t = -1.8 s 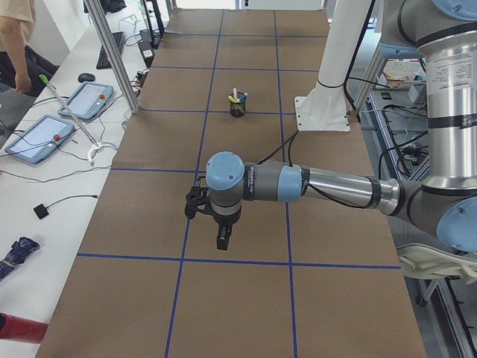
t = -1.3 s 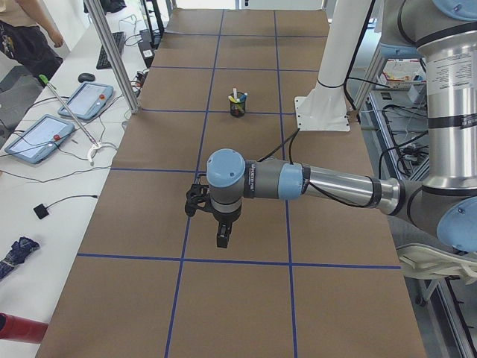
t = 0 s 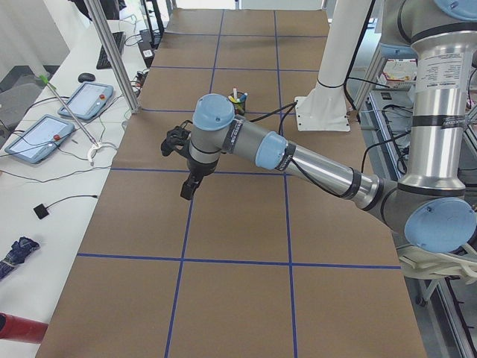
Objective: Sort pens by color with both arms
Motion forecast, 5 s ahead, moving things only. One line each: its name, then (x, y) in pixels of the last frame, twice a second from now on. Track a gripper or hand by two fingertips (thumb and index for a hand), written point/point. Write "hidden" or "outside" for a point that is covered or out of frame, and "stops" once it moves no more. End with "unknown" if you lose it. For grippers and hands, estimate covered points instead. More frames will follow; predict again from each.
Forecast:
robot's left gripper: (189, 197)/(203, 176) (183, 191)/(199, 170) (182, 189)/(199, 169) (183, 190)/(200, 170) (183, 192)/(200, 172) (183, 192)/(200, 172) (184, 193)/(201, 173) stops
robot's right gripper: (236, 2)/outside outside outside (219, 15)/(219, 12) (220, 35)/(222, 30) (226, 57)/(229, 49) (227, 73)/(231, 64) (237, 86)/(239, 79) (247, 94)/(248, 88) (246, 97)/(246, 91) (244, 100)/(244, 94)

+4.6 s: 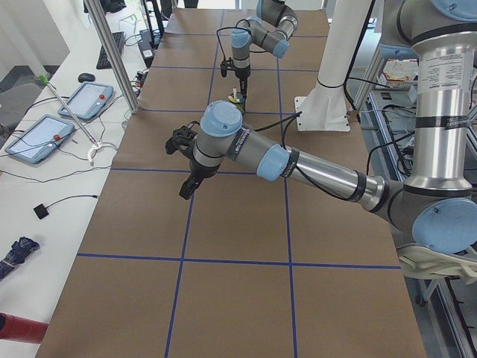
blue highlighter pen: (239, 103) (239, 103) (239, 103) (238, 100) (231, 83) (221, 70) (203, 69) (192, 72) (185, 78) (188, 83) (193, 87)
robot's right gripper: (245, 98)/(245, 92) (244, 100)/(245, 95) (245, 99)/(245, 95) (245, 97)/(245, 95) (245, 81)/(245, 79) (231, 62)/(231, 60) (214, 61)/(215, 58) (195, 74)/(196, 72) (193, 79)/(193, 77) (199, 85)/(199, 83) (202, 88)/(202, 86)

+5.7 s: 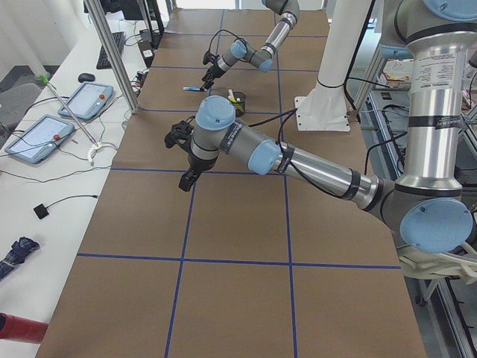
robot's left gripper: (186, 188)/(203, 169) (180, 169)/(195, 150) (180, 138)/(192, 120) (194, 115)/(202, 101) (209, 96)/(212, 84) (217, 87)/(216, 79) (229, 91)/(227, 85) (230, 94)/(229, 90) stops
robot's right gripper: (201, 90)/(203, 81) (195, 82)/(197, 74) (190, 67)/(193, 61) (190, 49)/(191, 42) (194, 34)/(193, 29) (197, 27)/(195, 22) stops

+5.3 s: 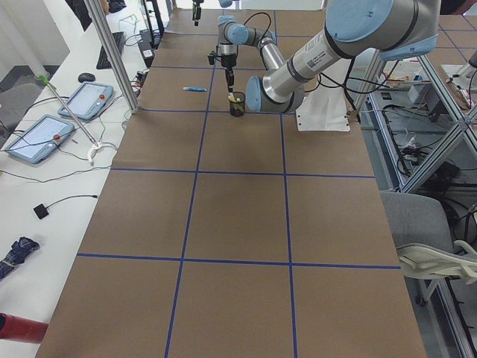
white marker with red cap: (236, 102) (235, 100) (235, 94) (234, 81) (221, 69) (206, 64) (190, 68) (181, 78) (178, 85) (179, 90) (183, 93)
hand on the left: outside outside (16, 15)/(11, 19) (15, 2)/(13, 6) (16, 6)/(16, 11) (19, 16)/(19, 22) (23, 33)/(22, 38) (45, 39)/(45, 45) (67, 49)/(68, 54) (81, 67)/(88, 69) (84, 71)/(92, 74)
hand on the right: outside outside (66, 12)/(70, 15) (25, 2)/(28, 4) outside outside outside outside (65, 17)/(72, 18) (75, 29)/(84, 28) (83, 34)/(91, 32)
robot's left gripper: (231, 93)/(230, 91) (230, 92)/(230, 91) (232, 87)/(231, 86) (233, 69)/(233, 67) (224, 53)/(224, 51) (209, 53)/(210, 50) (194, 61)/(195, 58) (185, 71)/(185, 68) (182, 82)/(183, 79) (184, 84)/(184, 82) (188, 86)/(189, 83)

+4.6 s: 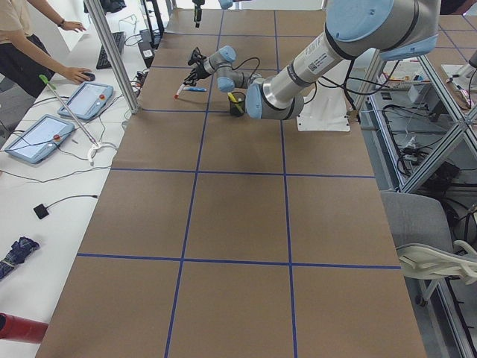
hand on the left: (84, 71)/(92, 73) (84, 71)/(92, 74) (84, 71)/(92, 75) (84, 71)/(92, 75) (83, 72)/(92, 75) (83, 72)/(92, 75) (83, 72)/(92, 75) (83, 71)/(91, 75) (82, 71)/(90, 75) (78, 70)/(83, 74) (63, 65)/(65, 71)
hand on the right: (78, 31)/(87, 30) (84, 36)/(93, 32) (91, 40)/(98, 35) (91, 40)/(98, 35) (91, 40)/(97, 35) (91, 40)/(97, 35) (91, 40)/(97, 35) (91, 40)/(97, 35) (90, 40)/(97, 35) (84, 42)/(91, 37) (66, 47)/(72, 44)
robot's left gripper: (184, 84)/(185, 82) (190, 87)/(191, 84) (191, 87)/(193, 82) (192, 80)/(197, 69) (196, 71)/(201, 61) (197, 80)/(206, 71) (186, 95)/(198, 86) (176, 107)/(189, 97) (171, 107)/(185, 97) stops
robot's right gripper: (198, 28)/(196, 22) (198, 28)/(196, 22) (198, 28)/(196, 22) (197, 27)/(196, 22) (197, 26)/(196, 22) (200, 36)/(202, 33) (208, 55)/(214, 49) (219, 73)/(226, 65) (225, 93)/(231, 83) (237, 102)/(241, 92) (241, 104)/(244, 96)

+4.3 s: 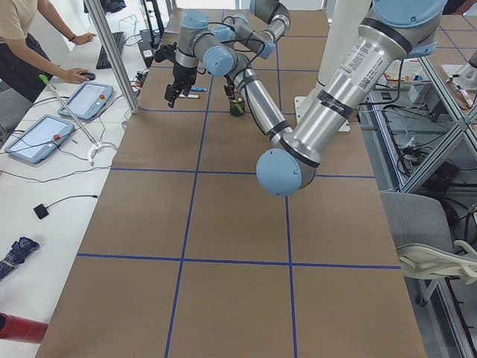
green highlighter pen: (237, 105) (237, 105) (237, 105) (237, 105) (236, 104) (236, 104) (233, 93) (227, 85) (209, 87) (190, 90) (176, 92)
hand on the left: (82, 71)/(89, 75) (68, 67)/(71, 72) (54, 63)/(52, 69) (44, 63)/(41, 70) (38, 69)/(39, 75) (33, 74)/(37, 80) (32, 76)/(37, 82) (32, 78)/(37, 83) (33, 80)/(38, 85) stops
hand on the right: (90, 40)/(97, 35) (72, 45)/(78, 42) (53, 50)/(58, 48) (41, 56)/(46, 56) (36, 64)/(41, 65) (31, 71)/(35, 73) (30, 73)/(35, 76) (31, 74)/(35, 78) (33, 77)/(38, 80) (36, 79)/(40, 83) (36, 80)/(41, 84)
robot's right gripper: (233, 100)/(238, 89) (241, 104)/(244, 96) (241, 104)/(244, 98) (242, 103)/(244, 99) (241, 102)/(243, 98) (240, 100)/(241, 98) (241, 92)/(242, 89) (236, 75)/(237, 73) (221, 64)/(221, 62) (200, 78)/(200, 76) (188, 95)/(189, 93)

